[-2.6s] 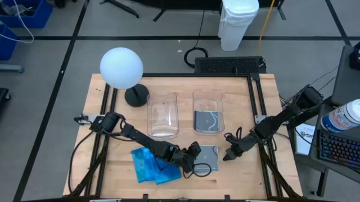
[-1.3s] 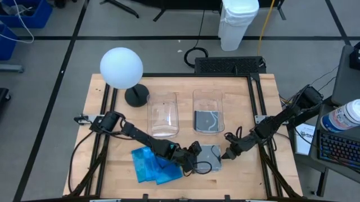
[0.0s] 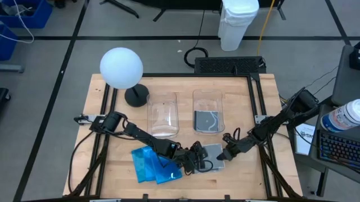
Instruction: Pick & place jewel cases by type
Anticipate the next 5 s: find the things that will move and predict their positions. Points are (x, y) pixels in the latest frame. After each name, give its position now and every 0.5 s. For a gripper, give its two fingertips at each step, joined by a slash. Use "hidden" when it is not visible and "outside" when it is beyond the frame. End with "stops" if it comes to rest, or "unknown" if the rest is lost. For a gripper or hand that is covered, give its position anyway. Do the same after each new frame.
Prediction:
black jewel case: (210, 157) (210, 156) (210, 156) (210, 148) (209, 132) (208, 116) (208, 108) (207, 111) (206, 114) (203, 119) (204, 123)
robot's left gripper: (202, 153)/(196, 157) (202, 149)/(198, 153) (203, 155)/(199, 159) (197, 157)/(194, 163) (183, 165)/(178, 173) (179, 154)/(176, 162) (172, 147)/(170, 156) stops
robot's right gripper: (220, 154)/(222, 152) (217, 154)/(218, 154) (216, 157)/(216, 156) (216, 157)/(216, 156) (215, 153)/(215, 152) (212, 125)/(212, 125) (217, 109)/(217, 108) (213, 112)/(213, 111) (211, 115)/(211, 115) (210, 122)/(210, 122) (209, 123)/(212, 122)

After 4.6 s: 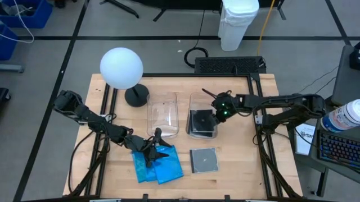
black jewel case: (202, 121) (205, 123) (207, 124) (209, 125) stops
black jewel case: (201, 126) (205, 126) (207, 127) stops
clear plastic bin: (202, 116) (206, 117) (208, 118) stops
robot's left gripper: (172, 147)/(170, 155) (172, 147)/(170, 155) (172, 147)/(170, 155) (172, 147)/(170, 155) (172, 147)/(169, 155) (170, 143)/(169, 152) (172, 145)/(171, 154) (188, 168)/(186, 177) (194, 164)/(190, 171) (196, 164)/(190, 168) (196, 159)/(191, 162)
robot's right gripper: (210, 122)/(210, 122) (209, 124)/(212, 122) (211, 124)/(214, 122) (216, 122)/(220, 119) (214, 121)/(217, 117) (210, 113)/(211, 109) (209, 138)/(209, 138) (210, 154)/(210, 154) (212, 153)/(212, 153) (219, 154)/(219, 154) (224, 155)/(224, 155)

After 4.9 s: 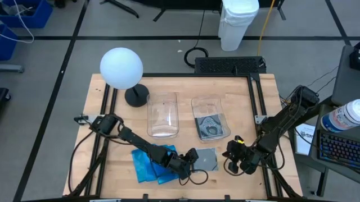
black jewel case: (204, 160) (204, 160) (205, 160) (206, 162) (207, 164) (207, 165) (207, 170) stops
blue jewel case: (168, 165) (166, 165) (166, 166) (165, 167) (164, 168) stops
blue jewel case: (157, 163) (155, 163) (155, 164) (154, 165) (153, 166) stops
blue jewel case: (147, 163) (145, 164) (145, 164) (144, 164) (143, 164) (142, 164) stops
robot's right gripper: (222, 155)/(222, 155) (223, 155)/(223, 155) (220, 153)/(220, 153) (216, 155)/(216, 155) (216, 155)/(216, 155) (217, 156)/(217, 156) (220, 169)/(220, 169) (219, 166)/(219, 166) stops

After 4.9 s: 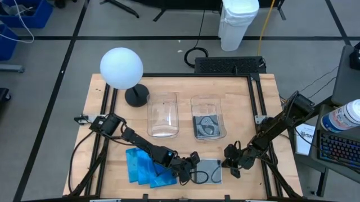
black jewel case: (208, 171) (208, 171) (208, 171) (209, 172) (210, 172) (211, 173) (210, 172) (209, 169) (210, 158) (208, 158) (207, 157)
robot's right gripper: (220, 166)/(220, 166) (220, 166)/(220, 166) (220, 166)/(220, 166) (224, 173)/(223, 171) (224, 174)/(223, 172) (227, 177)/(226, 174) (225, 175)/(224, 173) (219, 169)/(219, 166) (219, 169)/(218, 164) (218, 167)/(217, 163) (215, 161)/(215, 158)

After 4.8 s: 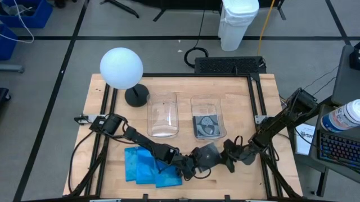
black jewel case: (208, 158) (206, 157) (205, 155) (204, 153) (205, 154) (204, 159) stops
robot's left gripper: (200, 165)/(199, 165) (199, 165)/(199, 166) (200, 168)/(199, 169) (194, 161)/(194, 168) (191, 149)/(194, 162) (194, 152)/(197, 166) (196, 153)/(198, 167) (194, 151)/(197, 165) stops
robot's right gripper: (215, 162)/(215, 158) (215, 161)/(215, 159) (215, 160)/(215, 160) (217, 161)/(217, 161) (215, 163)/(215, 163) (213, 166)/(213, 166) (209, 169)/(209, 169) (209, 171)/(209, 169) (210, 173)/(209, 164) (213, 172)/(213, 162) (213, 162)/(215, 152)

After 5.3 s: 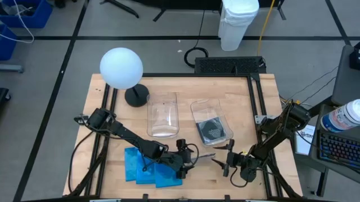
black jewel case: (201, 158) (201, 158) (201, 158) (203, 160) (204, 161) (208, 159) (215, 149) (218, 112) (213, 121) (209, 129) (209, 129)
robot's left gripper: (195, 151)/(195, 166) (196, 150)/(196, 165) (197, 150)/(197, 164) (197, 150)/(196, 165) (198, 152)/(196, 167) (186, 155)/(184, 170) (179, 158)/(177, 171) (182, 156)/(179, 169) (180, 159)/(177, 172) stops
robot's right gripper: (211, 159)/(213, 149) (209, 162)/(210, 151) (207, 163)/(208, 153) (207, 160)/(207, 157) (207, 160)/(207, 160) (212, 165)/(212, 164) (221, 145)/(221, 144) (225, 111)/(225, 111) (216, 120)/(216, 120) (213, 125)/(214, 125) (214, 125)/(216, 122)

